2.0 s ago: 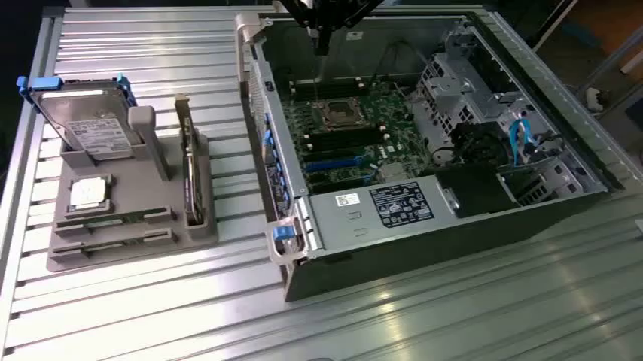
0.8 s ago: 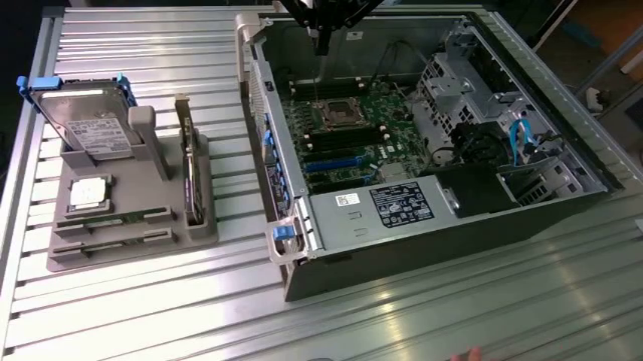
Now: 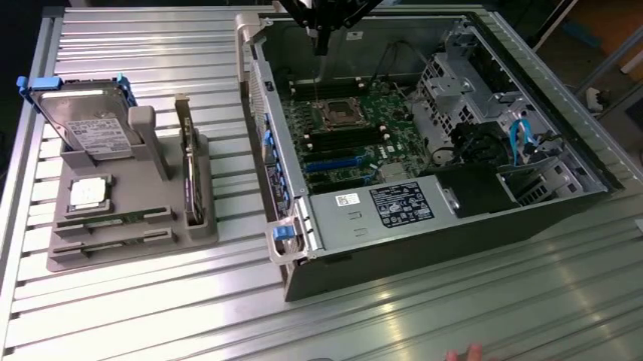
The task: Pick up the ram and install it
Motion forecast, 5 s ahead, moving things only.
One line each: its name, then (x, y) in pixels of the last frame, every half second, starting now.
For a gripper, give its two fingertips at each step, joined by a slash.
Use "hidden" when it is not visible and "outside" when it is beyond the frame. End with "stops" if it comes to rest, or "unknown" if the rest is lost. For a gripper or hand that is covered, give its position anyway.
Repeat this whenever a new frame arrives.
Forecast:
gripper: (320, 46)/(320, 46) (316, 46)/(316, 47) (311, 47)/(311, 47) (305, 47)/(304, 47) (300, 47)/(300, 47) (294, 48)/(294, 48) (289, 48)/(289, 48) (283, 48)/(283, 48) (276, 49)/(276, 49) (267, 49)/(267, 49) (259, 50)/(258, 50)

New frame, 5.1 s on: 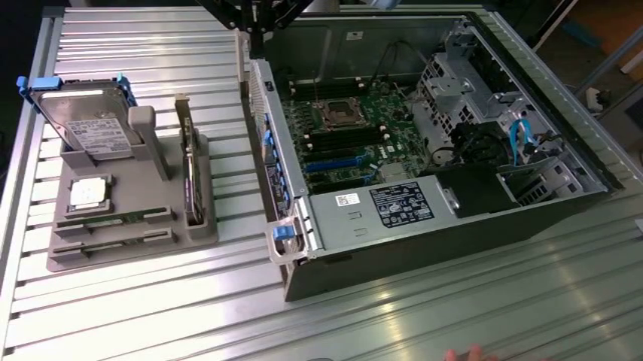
gripper: (257, 50)/(257, 50) (249, 50)/(248, 50) (239, 51)/(239, 51) (229, 51)/(228, 51) (218, 52)/(217, 52) (207, 53)/(206, 53) (195, 53)/(194, 53) (178, 54)/(178, 54) (164, 55)/(164, 55) (151, 56)/(150, 56) (137, 56)/(136, 56)

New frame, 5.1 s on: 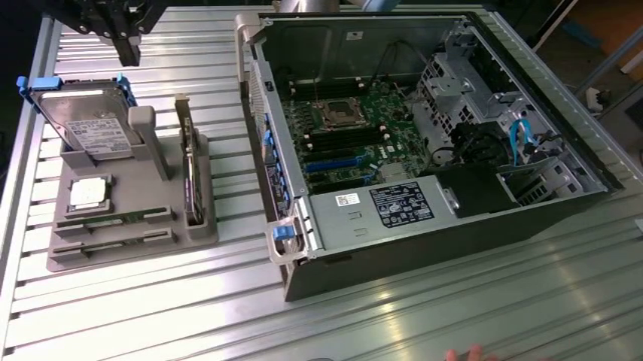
gripper: (134, 57)/(133, 57) (119, 57)/(119, 57) (104, 58)/(103, 58) (102, 58)/(101, 58) (102, 58)/(101, 58) (102, 60)/(101, 60) (102, 64)/(101, 64) (101, 70)/(101, 70) (101, 77)/(100, 77) (100, 84)/(99, 84) (99, 92)/(98, 92)

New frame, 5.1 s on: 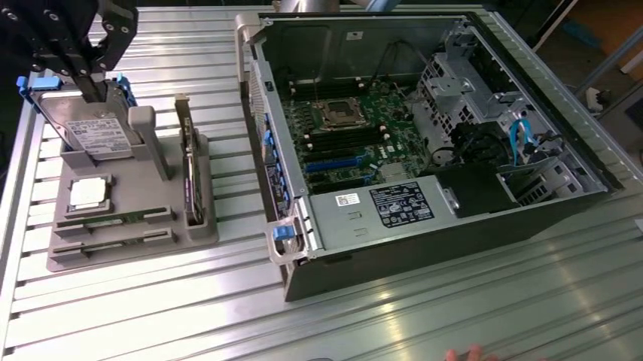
gripper: (98, 94)/(98, 94) (98, 101)/(97, 101) (97, 108)/(96, 108) (96, 115)/(95, 115) (95, 122)/(94, 122) (94, 125)/(94, 125) (93, 126)/(92, 126) stops

